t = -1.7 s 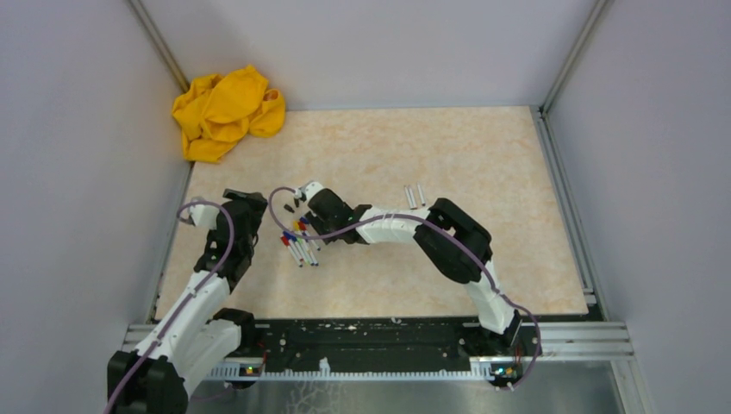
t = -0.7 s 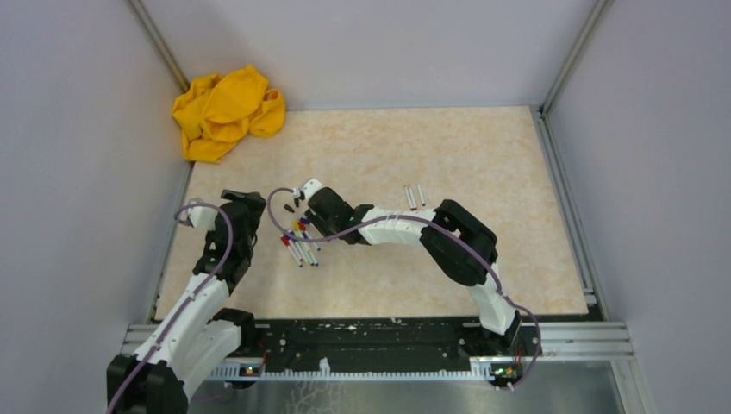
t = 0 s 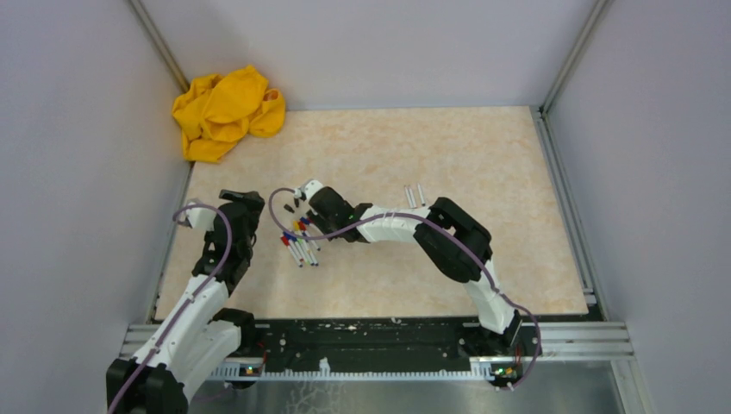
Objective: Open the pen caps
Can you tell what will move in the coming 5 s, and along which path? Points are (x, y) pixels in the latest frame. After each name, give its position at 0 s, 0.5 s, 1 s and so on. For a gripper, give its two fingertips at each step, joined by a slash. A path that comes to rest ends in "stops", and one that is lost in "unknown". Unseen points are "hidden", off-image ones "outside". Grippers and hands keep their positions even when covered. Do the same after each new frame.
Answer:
white marker with red tip: (323, 228) (323, 228) (324, 219) (326, 210) (332, 205) (335, 203) (339, 202) (361, 212) hidden hidden hidden
red marker cap: hidden hidden hidden (316, 201) (322, 197) hidden hidden hidden (300, 197) stops
robot's left gripper: (243, 220)/(254, 193) (251, 218)/(262, 192) (294, 199)/(306, 178) (318, 200)/(328, 183) (326, 193)/(326, 192) (333, 191)/(333, 190) (336, 190)/(337, 189) (335, 165)/(336, 164) (310, 183)/(312, 181) (288, 195)/(299, 187) (281, 197)/(297, 184)
robot's right gripper: (326, 228)/(331, 223) (336, 230)/(336, 230) (332, 214)/(333, 214) (329, 214)/(329, 213) (333, 207)/(333, 207) (332, 207)/(336, 204) (336, 204)/(337, 203) (356, 225)/(356, 224) (378, 195)/(378, 195) (392, 197)/(393, 196) (399, 197)/(401, 196)

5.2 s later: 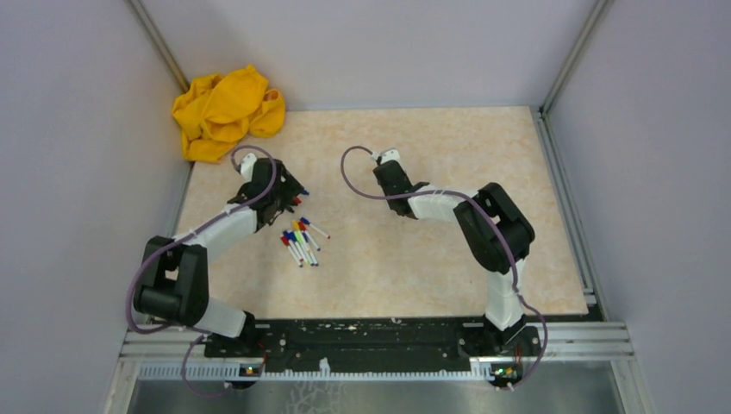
white marker with blue tip: (316, 229) (316, 229) (316, 229) (316, 229) (317, 228) (322, 222) (336, 211) (341, 212) (344, 208) stops
blue marker cap: (305, 221) (305, 221) (305, 221) (305, 221) (306, 219) (311, 212) (326, 202) (331, 201) (334, 198) stops
robot's left gripper: (279, 201)/(298, 185) (276, 205)/(294, 186) (264, 208)/(279, 185) (251, 216)/(260, 191) (248, 221)/(255, 195) (246, 224)/(253, 198) (270, 219)/(282, 195) (315, 204)/(328, 187) (332, 202)/(341, 190) (337, 196)/(340, 191) (342, 192)/(342, 192)
robot's right gripper: (399, 197)/(404, 195) (391, 192)/(400, 188) (341, 204)/(352, 194) (320, 224)/(328, 214) (315, 230)/(320, 223) (319, 227)/(319, 226) (336, 213)/(337, 213) (341, 212)/(342, 212) (343, 208)/(343, 207) stops

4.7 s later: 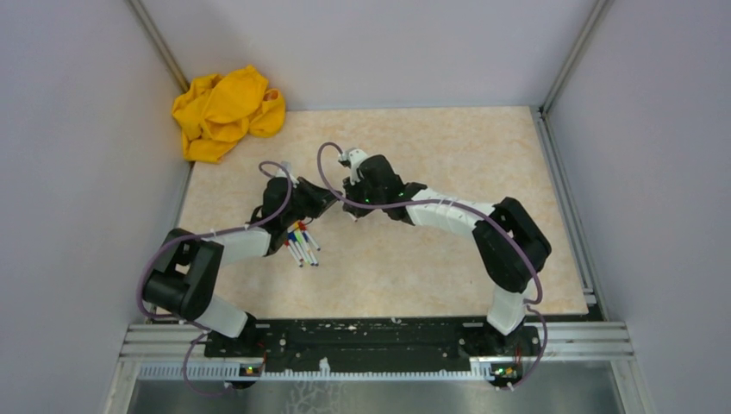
white marker with blue tip: (346, 207) (348, 205) (358, 211) (369, 221) hidden (389, 207) stops
blue marker cap: (338, 197) (340, 195) (340, 194) hidden hidden (297, 205) (297, 205) (297, 205) (297, 205) (297, 205) hidden
robot's left gripper: (339, 194)/(339, 194) (344, 193)/(344, 192) (328, 166)/(328, 166) (301, 180)/(302, 180) (293, 198)/(295, 196) (290, 201)/(298, 193) (288, 187)/(300, 175) (273, 190)/(288, 174) (251, 194)/(265, 176) stops
robot's right gripper: (346, 206)/(346, 206) (344, 207)/(348, 205) (354, 212)/(354, 212) (366, 199)/(367, 199) (385, 202)/(386, 202) (388, 203)/(392, 201) (385, 202)/(395, 197) (337, 218)/(347, 209) (313, 234)/(323, 225) (310, 238)/(319, 229) (313, 240)/(319, 235)

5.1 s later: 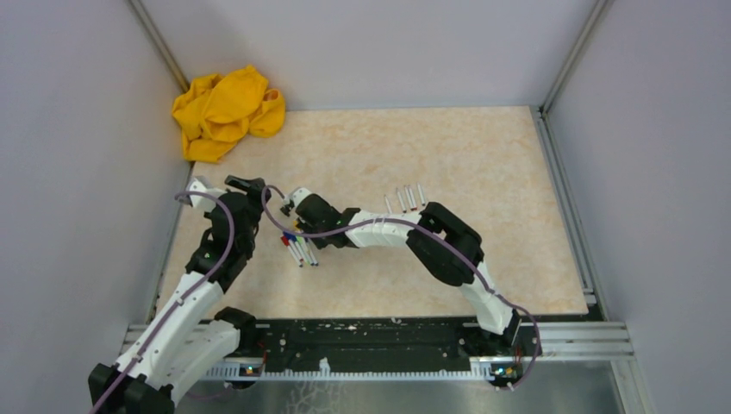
white marker with red tip: hidden hidden (338, 211) (334, 209) (335, 208) (338, 207) (342, 207) (349, 205) (356, 204) (311, 176) (318, 178)
red marker cap: hidden hidden (329, 200) (324, 198) (325, 196) (329, 196) hidden hidden hidden (297, 166) (308, 169)
robot's left gripper: (246, 199)/(260, 179) (251, 203)/(267, 181) (283, 199)/(299, 180) (310, 199)/(325, 184) (326, 195)/(329, 191) (331, 191)/(332, 190) (336, 193)/(337, 192) (338, 188)/(339, 186) (347, 188)/(348, 187) (306, 168)/(307, 165) (307, 164)/(308, 162)
robot's right gripper: (316, 238)/(317, 237) (329, 238)/(329, 238) (342, 213)/(343, 213) (334, 212)/(335, 211) (336, 209)/(337, 209) (337, 208)/(340, 207) (336, 202)/(337, 202) (345, 200)/(345, 200) (353, 200)/(354, 200) (372, 221)/(372, 221) (370, 217)/(379, 214)

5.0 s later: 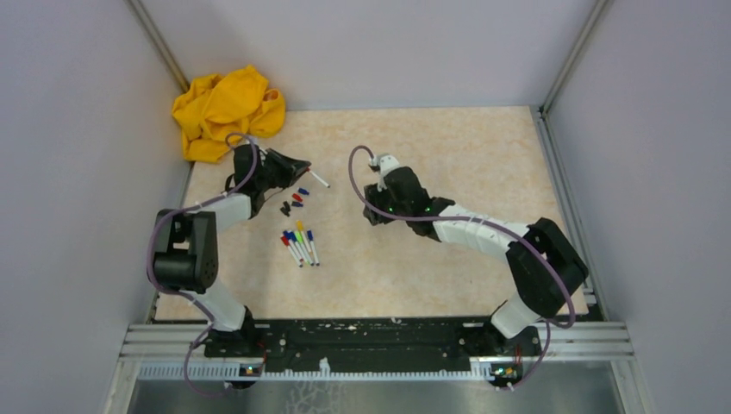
white marker with red tip: (319, 178) (340, 189) (346, 192) (350, 193) (368, 212) (382, 217) (385, 210) (388, 209) (389, 209) (389, 209) hidden
red marker cap: (308, 169) (332, 178) hidden hidden (313, 167) (312, 177) (313, 186) (317, 189) stops
robot's left gripper: (309, 166)/(309, 164) (333, 177)/(334, 175) (348, 181)/(349, 179) (349, 181)/(350, 180) (337, 172)/(337, 170) (316, 172)/(317, 170) (312, 184)/(314, 182) (307, 191)/(316, 182) (313, 191)/(323, 183) (315, 187)/(325, 179) (299, 190)/(310, 181)
robot's right gripper: (366, 212)/(377, 207) (347, 202)/(362, 195) (342, 199)/(357, 192) (348, 197)/(349, 197) (359, 213)/(360, 212) (374, 219)/(375, 219) (379, 208)/(380, 208) (381, 205)/(382, 205) (380, 205)/(384, 204) (382, 203)/(388, 200) (383, 201)/(388, 199)

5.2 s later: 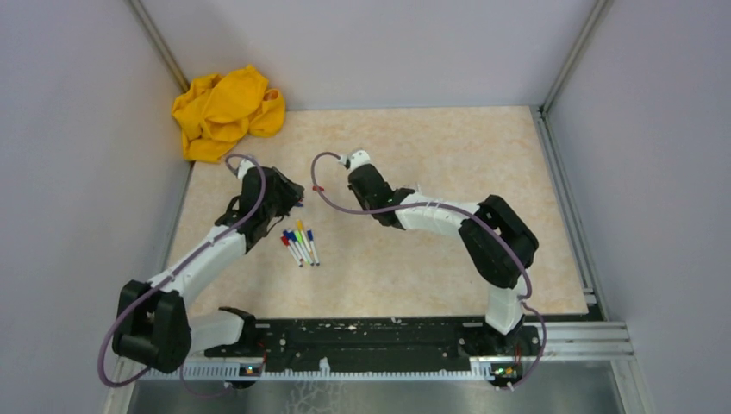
white marker with blue cap: (314, 248) (314, 248) (314, 248) (314, 248) (314, 248) (319, 245) (344, 221) (343, 222) (346, 221) stops
robot's left gripper: (291, 197)/(301, 187) (272, 206)/(286, 192) (253, 217)/(268, 197) (245, 225)/(259, 203) (244, 226)/(258, 204) (254, 225)/(269, 203) (295, 218)/(309, 201) (330, 212)/(342, 200) (338, 208)/(342, 203) (343, 205)/(344, 204) (346, 204)/(347, 202)
robot's right gripper: (366, 197)/(372, 194) (331, 225)/(338, 221) (310, 246)/(318, 241) (312, 254)/(320, 249) (318, 250)/(318, 249) (327, 246)/(327, 246) (346, 224)/(347, 223) (342, 223)/(342, 223) (347, 222)/(347, 221) (349, 222)/(350, 222) (346, 217)/(349, 216)

